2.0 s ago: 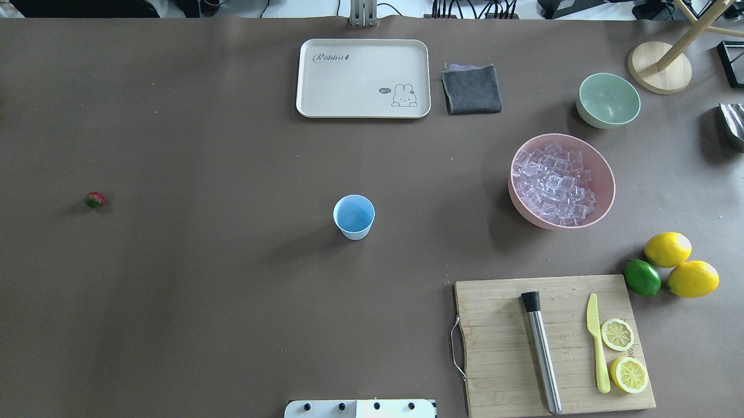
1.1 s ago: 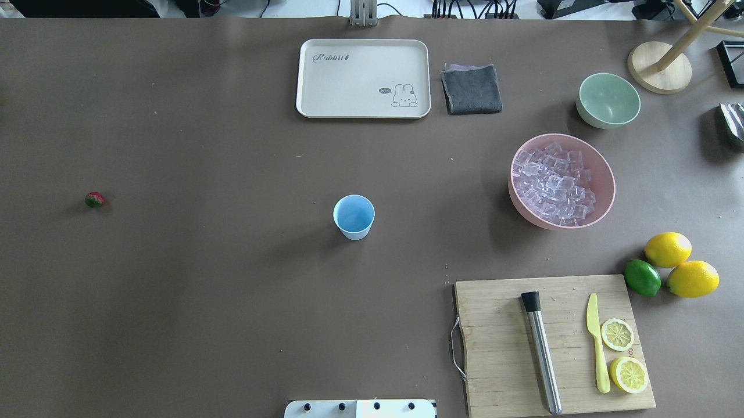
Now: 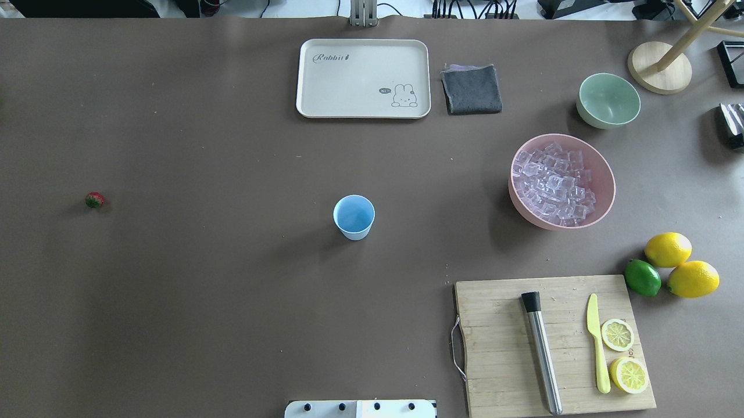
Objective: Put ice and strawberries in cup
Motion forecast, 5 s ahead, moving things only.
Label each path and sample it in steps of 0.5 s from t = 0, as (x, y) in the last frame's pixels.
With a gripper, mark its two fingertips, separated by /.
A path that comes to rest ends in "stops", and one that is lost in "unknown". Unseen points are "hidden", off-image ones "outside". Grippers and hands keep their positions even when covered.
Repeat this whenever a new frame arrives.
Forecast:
clear ice cube: (546, 178) (546, 178) hidden hidden hidden hidden (548, 175) (547, 172) (509, 168) (437, 176) hidden
robot's right gripper: (732, 146)/outside (597, 150)/(642, 155) (543, 180)/(587, 183) (536, 191)/(576, 191) (540, 188)/(571, 188) (537, 180)/(567, 180) (543, 178)/(557, 178) (542, 166)/(553, 166) (482, 160)/(493, 162) (382, 179)/(394, 182) (350, 187)/(361, 190)

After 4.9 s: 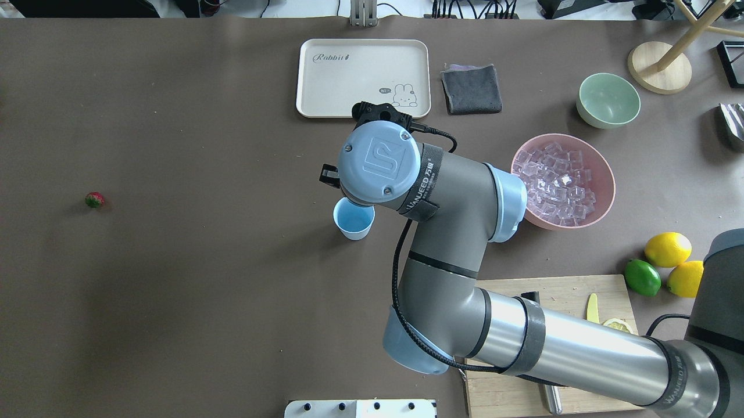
robot's right gripper: (353, 187)/(364, 190) (349, 192)/(362, 196) (361, 180)/(408, 192) (461, 153)/(509, 153) (523, 162)/(566, 156) (533, 168)/(569, 162) (540, 176)/(573, 167) (542, 178)/(573, 169) (540, 181)/(571, 173) (541, 183)/(566, 176) (547, 185)/(559, 181)

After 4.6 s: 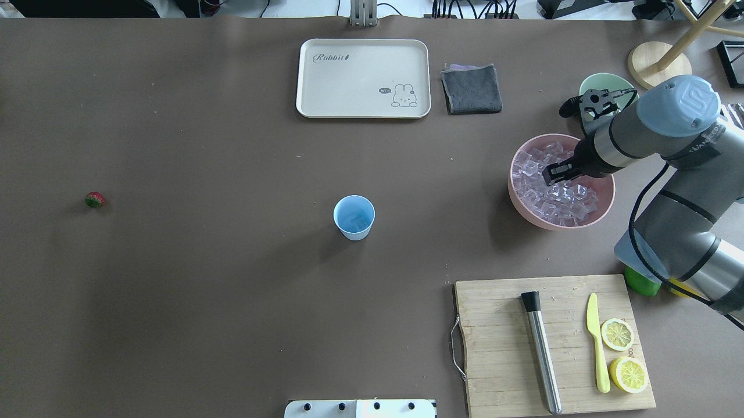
clear ice cube: (550, 180) (535, 176) (520, 171) (506, 167) (455, 184) (404, 201) (353, 218) stops
robot's right gripper: (543, 183)/(566, 177) (546, 184)/(557, 181) (544, 180)/(555, 177) (497, 166)/(509, 167) (415, 175)/(429, 178) (357, 188)/(371, 191) (342, 197)/(373, 203) (393, 186)/(441, 191) (471, 158)/(517, 153) (514, 150)/(554, 143) (528, 157)/(566, 148)

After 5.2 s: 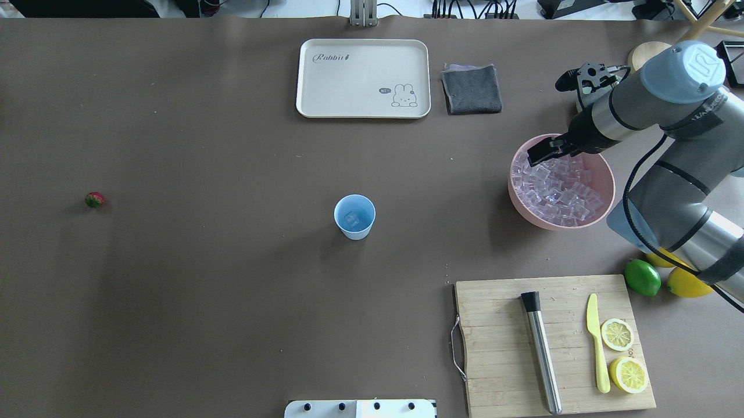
clear ice cube: (530, 179) (530, 179) (530, 179) (530, 179) (530, 179) (511, 171) (491, 162) (438, 170) (379, 189) hidden hidden
robot's right gripper: (529, 161)/(566, 152) (519, 169)/(553, 162) (522, 174)/(555, 166) (523, 180)/(554, 172) (524, 182)/(549, 176) (529, 173)/(538, 171) (509, 159)/(520, 159) (431, 165)/(443, 168) (381, 198)/(393, 201) (353, 201)/(365, 205) (348, 204)/(359, 208)

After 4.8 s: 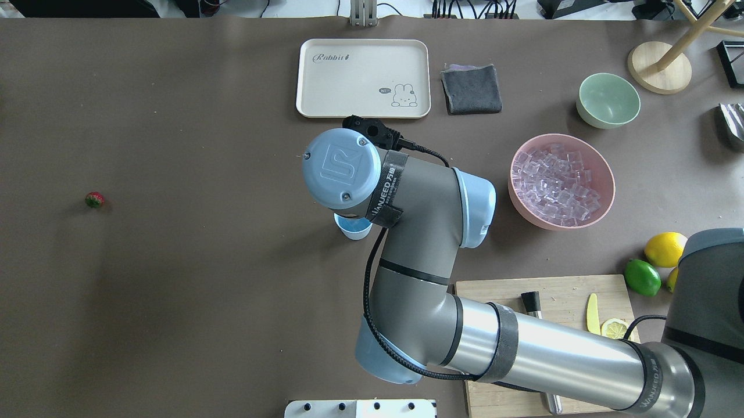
robot's left gripper: outside outside outside outside outside (26, 172)/(63, 185) (53, 183)/(91, 194) (64, 192)/(102, 200) (70, 193)/(108, 201) (79, 193)/(115, 201) (80, 198)/(110, 206)
robot's right gripper: (350, 201)/(360, 205) (347, 208)/(358, 211) (347, 210)/(358, 214) (353, 196)/(394, 207) (446, 150)/(494, 151) (582, 129)/(628, 120) outside outside outside stops

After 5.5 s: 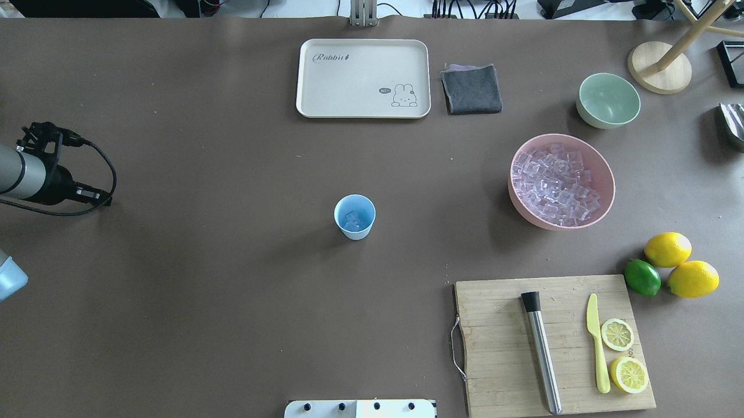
red strawberry: (95, 200) (144, 188) (215, 195) (288, 204) (348, 211) (351, 212) stops
robot's left gripper: (90, 200)/(104, 204) (135, 193)/(148, 196) (262, 212)/(274, 211) (328, 227)/(341, 224) (342, 228)/(357, 225) (316, 226)/(354, 218) (217, 184)/(255, 181) (56, 129)/(95, 139) outside outside outside

